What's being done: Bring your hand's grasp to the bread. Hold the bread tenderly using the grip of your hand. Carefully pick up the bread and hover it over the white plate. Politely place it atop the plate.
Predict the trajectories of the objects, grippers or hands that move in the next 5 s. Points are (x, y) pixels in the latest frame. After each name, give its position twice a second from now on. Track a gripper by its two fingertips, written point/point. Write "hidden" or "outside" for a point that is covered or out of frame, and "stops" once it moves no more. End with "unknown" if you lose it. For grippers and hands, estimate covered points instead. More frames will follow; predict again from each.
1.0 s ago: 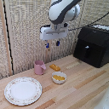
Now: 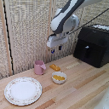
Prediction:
golden bread piece: (55, 67) (55, 67) (55, 67) (55, 67) (56, 67) (56, 64) (56, 53) (56, 43) (50, 44) (38, 53) (29, 66)
gripper: (60, 50)/(54, 52) (59, 56)/(53, 59) (58, 61)/(52, 63) (60, 65)/(54, 68) (60, 67)/(54, 69) (59, 65)/(55, 66) (60, 53)/(55, 54) (60, 42)/(55, 43) (54, 42)/(49, 43) (43, 50)/(36, 51) (31, 65)/(24, 67)

